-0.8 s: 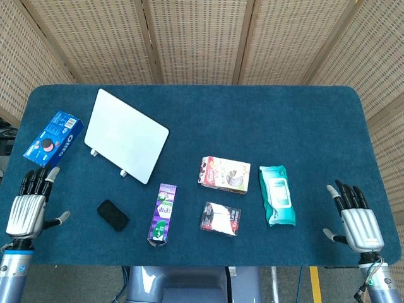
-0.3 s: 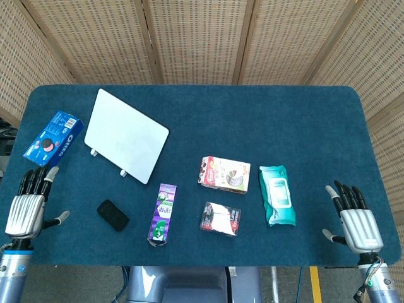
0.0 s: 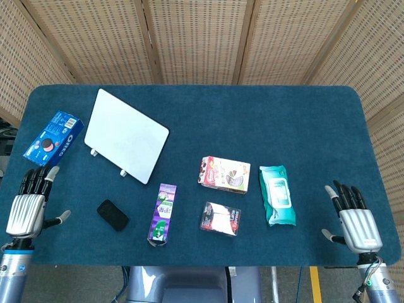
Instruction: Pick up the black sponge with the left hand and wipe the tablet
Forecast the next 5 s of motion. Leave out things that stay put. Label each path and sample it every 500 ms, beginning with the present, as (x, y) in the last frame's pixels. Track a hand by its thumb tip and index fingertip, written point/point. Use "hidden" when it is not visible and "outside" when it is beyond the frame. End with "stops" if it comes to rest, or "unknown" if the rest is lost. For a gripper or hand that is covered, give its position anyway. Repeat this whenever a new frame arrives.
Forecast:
black sponge: (113, 215) (113, 215) (113, 215) (113, 215) (113, 215) (113, 215) (115, 215) (116, 214) (117, 214) (117, 211) (115, 195)
left robot hand: (69, 211)/(58, 167) (73, 213)/(63, 169) (85, 219)/(84, 183) (96, 224)/(103, 194) (99, 221)/(108, 194) (103, 221)/(112, 197) (108, 223)/(117, 199) (113, 224)/(122, 201) (113, 224)/(119, 206) (113, 221)/(119, 204) (112, 205)/(116, 188)

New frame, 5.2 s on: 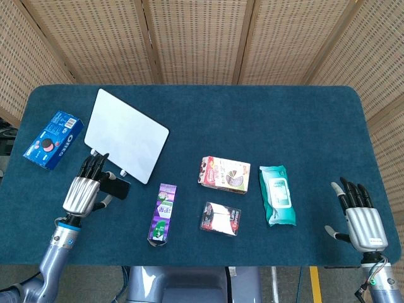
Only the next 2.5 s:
black sponge: (114, 186) (118, 157) (124, 146) (128, 140) stops
left robot hand: (112, 196)/(114, 178) (116, 167)/(117, 150) (122, 156)/(124, 138) (126, 149)/(128, 132) (127, 149)/(129, 132) (128, 150)/(130, 126)

